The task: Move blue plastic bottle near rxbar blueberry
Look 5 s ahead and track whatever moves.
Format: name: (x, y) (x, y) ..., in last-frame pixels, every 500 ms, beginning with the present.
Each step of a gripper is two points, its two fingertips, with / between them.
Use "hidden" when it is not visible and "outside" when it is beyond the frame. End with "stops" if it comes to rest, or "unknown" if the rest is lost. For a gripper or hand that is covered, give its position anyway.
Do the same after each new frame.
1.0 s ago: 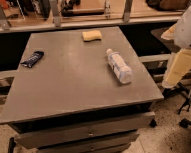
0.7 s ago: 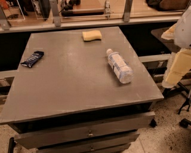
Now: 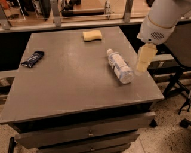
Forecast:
clear plastic bottle with blue and white label: (120, 66) (120, 66) (120, 66) (120, 66) (120, 66) (118, 65) (117, 64) (113, 60) (106, 50) (105, 50) (98, 50)
robot gripper: (138, 74)/(138, 36) (123, 73)/(127, 38) (122, 74)/(126, 40) (116, 77)/(121, 44) (113, 82)/(119, 49) (115, 79)/(120, 53) (116, 76)/(120, 57) (116, 71)/(119, 56) (111, 62)/(114, 48) (110, 62)/(114, 48) (104, 60)/(107, 47)

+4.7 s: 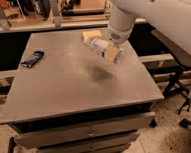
clear plastic bottle with blue and white label: (105, 50) (94, 49) (83, 49) (74, 49) (68, 49) (61, 49) (59, 49) (61, 50) (63, 52) stops
robot gripper: (110, 62)/(113, 48) (100, 59)/(104, 46) (91, 58)/(94, 46) (83, 58)/(85, 45) (77, 58)/(79, 45) (72, 57)/(74, 45) (69, 57)/(71, 43) (68, 59)/(71, 39) (70, 61)/(73, 35) (75, 61)/(79, 34) (85, 63)/(90, 34)

